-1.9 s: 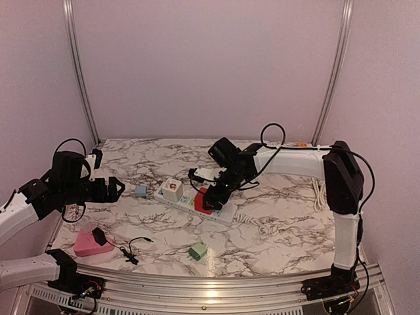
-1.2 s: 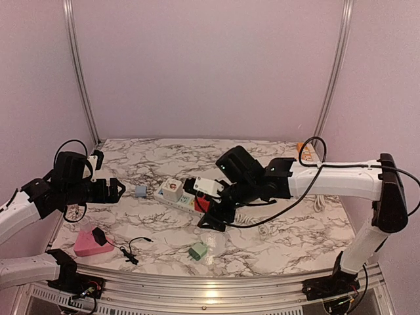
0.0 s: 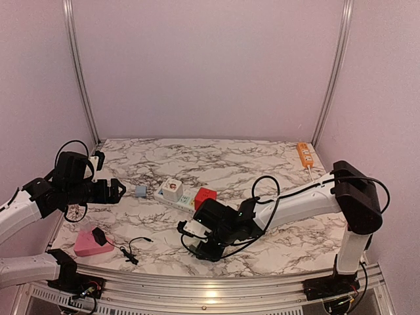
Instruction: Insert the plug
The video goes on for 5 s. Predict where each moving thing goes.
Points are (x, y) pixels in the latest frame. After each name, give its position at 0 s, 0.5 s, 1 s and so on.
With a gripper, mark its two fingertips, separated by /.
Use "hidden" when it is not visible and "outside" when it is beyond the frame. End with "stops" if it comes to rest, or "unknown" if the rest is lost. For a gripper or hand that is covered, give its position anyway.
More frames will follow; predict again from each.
green plug adapter: hidden (202, 226) (236, 181) (265, 177) (267, 184) (272, 192) hidden hidden (272, 197) stops
robot's left gripper: (102, 189)/(125, 189) (104, 193)/(127, 192) (115, 199)/(138, 198) (125, 193)/(145, 193) (130, 189)/(149, 189) (132, 190)/(147, 190) (135, 189)/(144, 189) (142, 175)/(151, 175) (175, 146)/(184, 146) (210, 174)/(219, 175) (209, 177)/(222, 179)
robot's right gripper: (198, 257)/(203, 246) (196, 237)/(202, 227) (242, 185)/(251, 178) (261, 183)/(270, 179) (263, 193)/(272, 190) (268, 196)/(277, 195) (268, 199)/(278, 198) (263, 197)/(281, 196) (268, 188)/(286, 187) (266, 192)/(286, 189) (267, 196)/(286, 192)

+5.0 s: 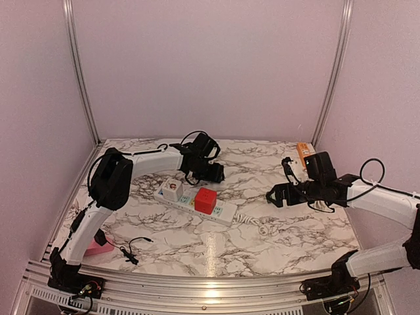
white power strip: (196, 205) (196, 205) (196, 205) (195, 205) (189, 206) (169, 206) (154, 209) (139, 211) (129, 215) (128, 219) (128, 219)
red cube socket: (205, 200) (205, 200) (205, 200) (205, 200) (198, 202) (178, 202) (161, 204) (145, 207) (133, 212) (130, 215) (130, 215)
white cube socket: (172, 190) (172, 190) (172, 190) (171, 190) (167, 190) (149, 189) (134, 191) (120, 193) (109, 197) (106, 200) (106, 200)
robot's left gripper: (209, 177)/(223, 179) (207, 171)/(227, 173) (162, 139)/(187, 137) (112, 168)/(136, 167) (103, 172)/(127, 169) (102, 179)/(126, 176) (99, 180)/(123, 176) (97, 181)/(121, 176) (97, 181)/(121, 176) (97, 182)/(121, 177) (96, 184)/(120, 179)
robot's right gripper: (267, 196)/(286, 193) (251, 213)/(268, 202) (229, 221)/(244, 203) (225, 226)/(237, 208) (219, 228)/(228, 214) (197, 228)/(208, 215) (164, 230)/(177, 218) (155, 234)/(169, 221) (149, 242)/(163, 229) (147, 245)/(163, 229) (149, 247)/(166, 227)

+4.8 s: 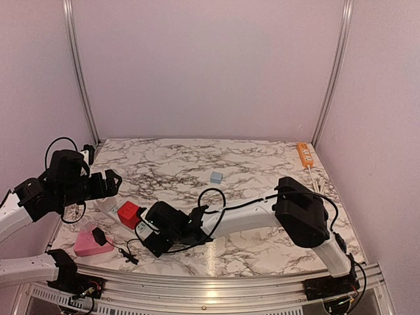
green plug adapter: hidden hidden hidden (272, 197) hidden hidden hidden hidden (244, 170) stops
robot's left gripper: (97, 184)/(120, 179) (96, 184)/(120, 179) (97, 185)/(120, 180) (99, 188)/(122, 183) (100, 188)/(123, 183) (100, 189)/(124, 184) (102, 189)/(125, 184) (100, 187)/(122, 181) (104, 194)/(126, 188) stops
robot's right gripper: (147, 246)/(164, 228) (156, 243)/(173, 222) (207, 207)/(230, 193) (266, 178)/(290, 177) (265, 195)/(285, 193) (266, 197)/(275, 196) (245, 178)/(256, 176) (238, 168)/(259, 164) (292, 161)/(312, 165) (301, 164)/(320, 170) (298, 160)/(313, 164)

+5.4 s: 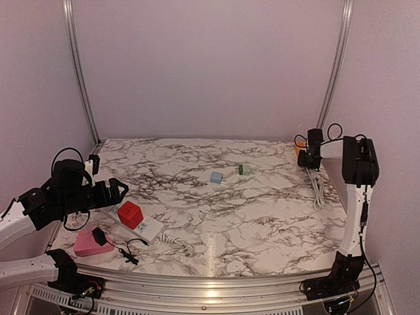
orange power strip: (303, 154) (296, 153) (286, 158) (262, 167) (225, 184) (201, 207) stops
robot's right gripper: (301, 162)/(308, 164) (298, 166)/(306, 168) (288, 172)/(296, 174) (265, 182)/(274, 181) (234, 197)/(242, 192) (212, 221)/(219, 214) (207, 225)/(219, 212) (209, 192)/(223, 176) (211, 175)/(222, 160) (216, 186)/(225, 175) (217, 186)/(221, 181)

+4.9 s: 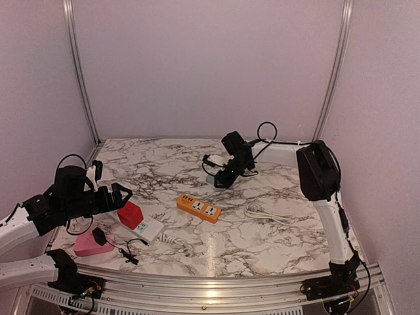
light blue plug adapter: (212, 179) (211, 179) (211, 179) (212, 180) (210, 178) (199, 180) (191, 187) (190, 187) (188, 194) (188, 193) (189, 191)
robot's left gripper: (111, 199)/(131, 193) (115, 197)/(133, 191) (117, 201)/(135, 194) (117, 201)/(135, 194) (123, 198)/(140, 192) (151, 190)/(166, 190) (171, 187)/(184, 191) (177, 189)/(187, 192) (181, 190)/(187, 192) stops
robot's right gripper: (217, 186)/(221, 180) (218, 189)/(226, 180) (212, 180)/(222, 172) (213, 183)/(218, 179) (213, 190)/(218, 184) (197, 186)/(204, 179) (187, 197)/(194, 189) (187, 195)/(195, 187) (184, 204)/(192, 196) (186, 202)/(194, 194) (186, 201)/(195, 193)

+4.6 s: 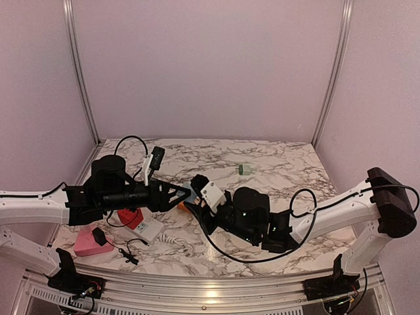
light blue plug adapter: (188, 192) (190, 190) (190, 189) (191, 189) (189, 189) (187, 199) (190, 211) (193, 224) (195, 229) (198, 221) (201, 213)
robot's left gripper: (181, 190)/(190, 193) (182, 191)/(189, 193) (182, 192)/(189, 194) (184, 192)/(187, 193) (182, 190)/(185, 191) (179, 199)/(182, 202) (188, 219)/(190, 225) (188, 226)/(190, 233) (188, 231)/(189, 238) (184, 223)/(187, 239) (163, 195)/(176, 224)
robot's right gripper: (186, 202)/(194, 194) (187, 201)/(195, 193) (187, 199)/(195, 191) (186, 199)/(196, 190) (184, 206)/(204, 180) (201, 212)/(214, 177) (202, 231)/(204, 202) (199, 240)/(198, 216) (196, 237)/(195, 224) (195, 233)/(195, 229) (203, 223)/(203, 218)

